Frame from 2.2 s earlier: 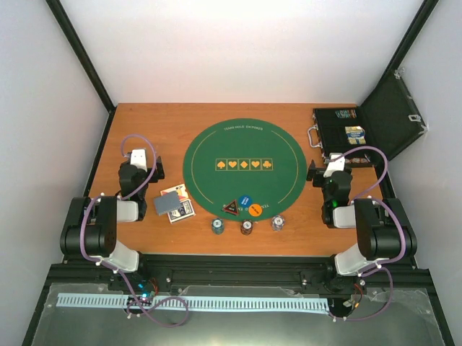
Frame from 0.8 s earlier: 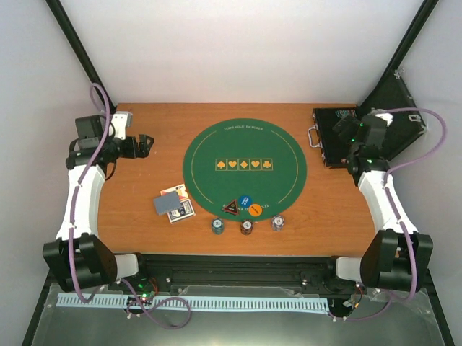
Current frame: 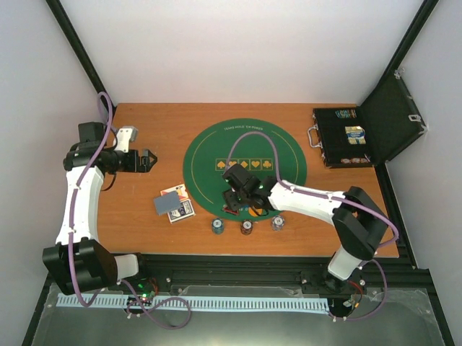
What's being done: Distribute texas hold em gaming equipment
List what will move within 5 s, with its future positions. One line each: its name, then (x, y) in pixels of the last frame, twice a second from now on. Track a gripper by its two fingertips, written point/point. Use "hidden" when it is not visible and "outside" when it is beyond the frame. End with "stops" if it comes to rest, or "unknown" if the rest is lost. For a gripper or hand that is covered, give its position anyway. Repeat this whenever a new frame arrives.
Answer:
black and red triangular marker: (231, 208) (231, 208) (230, 208) (224, 201) (207, 181) (201, 171) stops
robot's left gripper: (132, 159)/(156, 159) (131, 155)/(155, 156) (131, 152)/(155, 153) (131, 152)/(155, 153) (132, 150)/(155, 153) (137, 166)/(158, 168) (135, 161)/(157, 162) (135, 160)/(157, 162) stops
robot's right gripper: (226, 199)/(241, 191) (231, 210)/(241, 204) (231, 215)/(239, 210) (225, 207)/(231, 204) (208, 185)/(214, 182) (200, 175)/(211, 170) (229, 194)/(247, 186) (238, 206)/(253, 199) (242, 200)/(251, 197) (241, 189)/(255, 184) (241, 203)/(256, 197)

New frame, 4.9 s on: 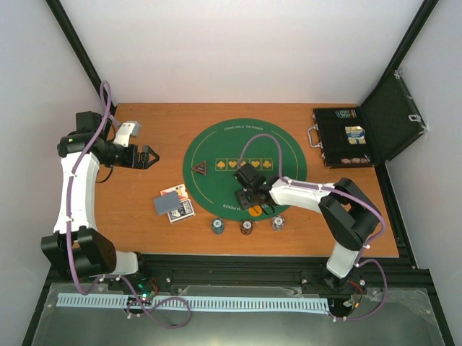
robot's right gripper: (240, 200)/(255, 194) (241, 201)/(253, 196) (241, 175)/(249, 172) (240, 147)/(248, 145) (239, 151)/(255, 148) (243, 203)/(261, 195) (246, 212)/(263, 204) (251, 212)/(265, 205) (264, 200)/(276, 196) (267, 193)/(282, 189) (236, 198)/(258, 188)

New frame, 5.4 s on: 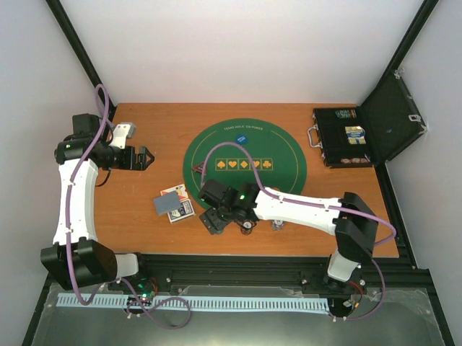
robot's right gripper: (206, 222)/(228, 207) (208, 230)/(225, 216) (211, 230)/(223, 220) (213, 229)/(222, 221) (204, 209)/(214, 202) (208, 187)/(217, 181) (207, 186)/(216, 181) (204, 186)/(219, 178) (204, 202)/(224, 188) (207, 228)/(225, 213) (210, 230)/(224, 220)

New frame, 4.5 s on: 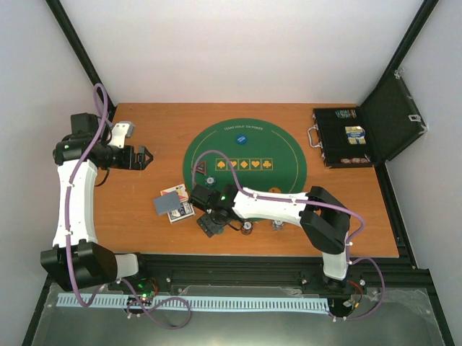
robot's right gripper: (207, 228)/(225, 213) (210, 230)/(224, 220) (212, 228)/(220, 221) (213, 228)/(221, 221) (213, 195)/(223, 189) (237, 142)/(246, 140) (236, 151)/(244, 149) (233, 147)/(242, 145) (235, 142)/(244, 140) (234, 148)/(243, 146) (232, 148)/(245, 144)

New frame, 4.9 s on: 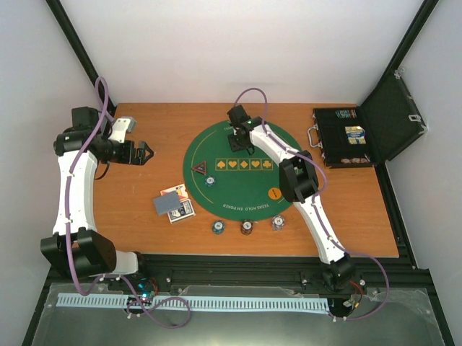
robot's left gripper: (128, 152)/(152, 154) (128, 152)/(152, 155) (124, 156)/(149, 157) (125, 168)/(150, 169) (125, 168)/(150, 169) (125, 167)/(150, 169) stops
robot's right gripper: (233, 148)/(244, 145) (232, 143)/(250, 138) (206, 202)/(226, 188) (204, 228)/(223, 214) (207, 230)/(222, 218) (211, 230)/(222, 222) (212, 229)/(221, 222) (213, 225)/(222, 218) (244, 195)/(255, 191) (254, 193)/(264, 190) (253, 193)/(265, 190)

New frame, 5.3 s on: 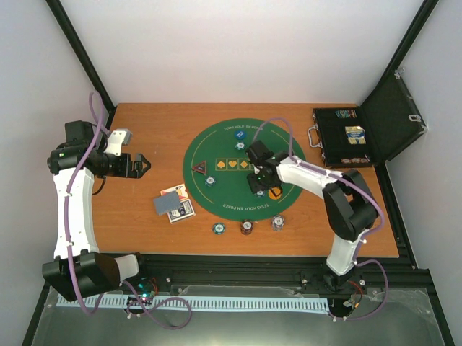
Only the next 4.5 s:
small stack of brown poker chips: (247, 225) hidden hidden hidden hidden hidden hidden hidden hidden (214, 168)
robot's right gripper: (252, 187)/(267, 183) (233, 212)/(252, 200) (236, 227)/(254, 216) (238, 230)/(253, 221) (242, 228)/(251, 223) (243, 228)/(252, 222) (229, 206)/(239, 200) (210, 167)/(220, 163) stops

